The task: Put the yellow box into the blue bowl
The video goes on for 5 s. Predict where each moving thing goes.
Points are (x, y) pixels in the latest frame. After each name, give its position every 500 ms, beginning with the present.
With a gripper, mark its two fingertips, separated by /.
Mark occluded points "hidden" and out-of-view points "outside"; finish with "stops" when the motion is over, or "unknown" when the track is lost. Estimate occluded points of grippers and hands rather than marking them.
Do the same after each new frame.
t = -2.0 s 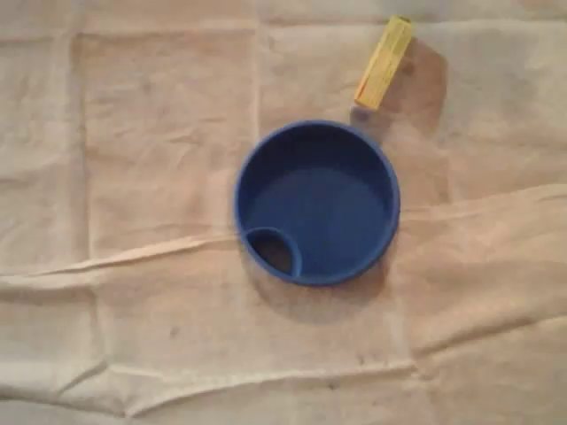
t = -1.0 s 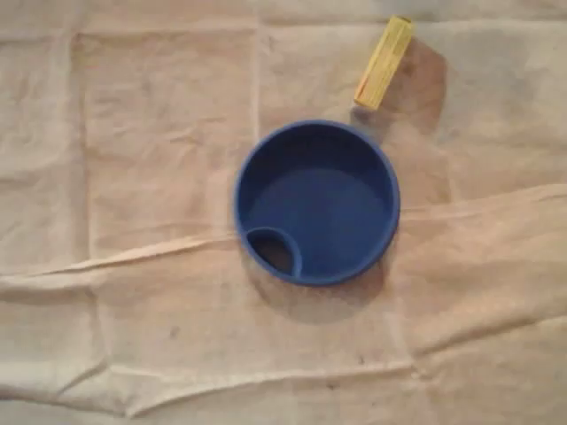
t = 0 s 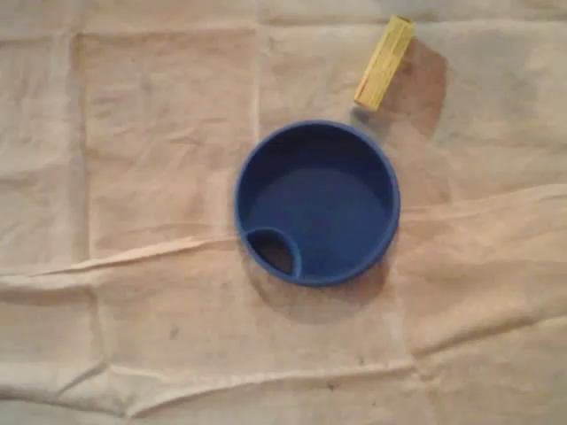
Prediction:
black robot gripper: outside outside (464, 9)/(479, 13) (417, 12)/(450, 22) (384, 11)/(445, 27) (374, 5)/(430, 23) (372, 5)/(429, 22) (370, 11)/(426, 26) (368, 18)/(423, 33) (366, 25)/(425, 39) (373, 34)/(432, 50)

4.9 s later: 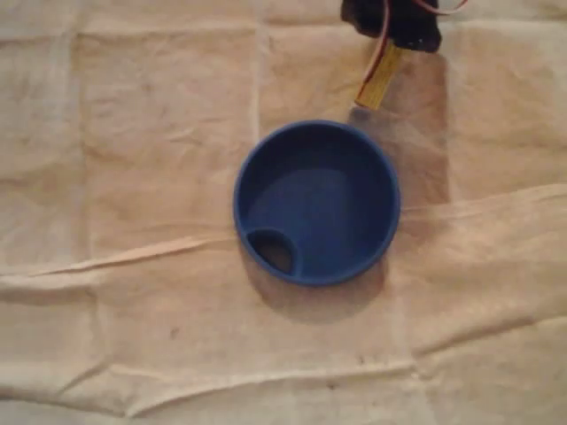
yellow box: (382, 68) (382, 68) (381, 68) (372, 63) (364, 61) (367, 46) (353, 70) (335, 136) (317, 169) (298, 173) (311, 183)
black robot gripper: (372, 34)/(431, 50) (375, 36)/(435, 53) (373, 34)/(430, 50) (367, 30)/(405, 42) (364, 31)/(390, 40) (370, 7)/(398, 16) (369, 21)/(398, 38) (361, 92)/(386, 112) (347, 128)/(370, 151) (330, 134)/(352, 159) (330, 118)/(380, 122)

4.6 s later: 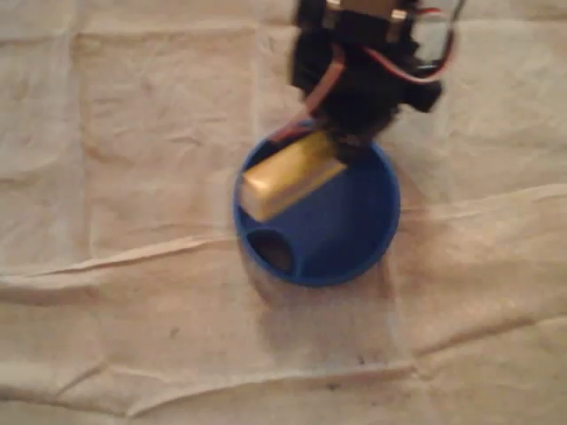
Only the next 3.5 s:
yellow box: (294, 174) (315, 185) (335, 195) (356, 205) stops
black robot gripper: (327, 135)/(349, 160) (331, 114)/(388, 113) (336, 92)/(427, 66) (340, 71)/(466, 19) outside outside outside outside

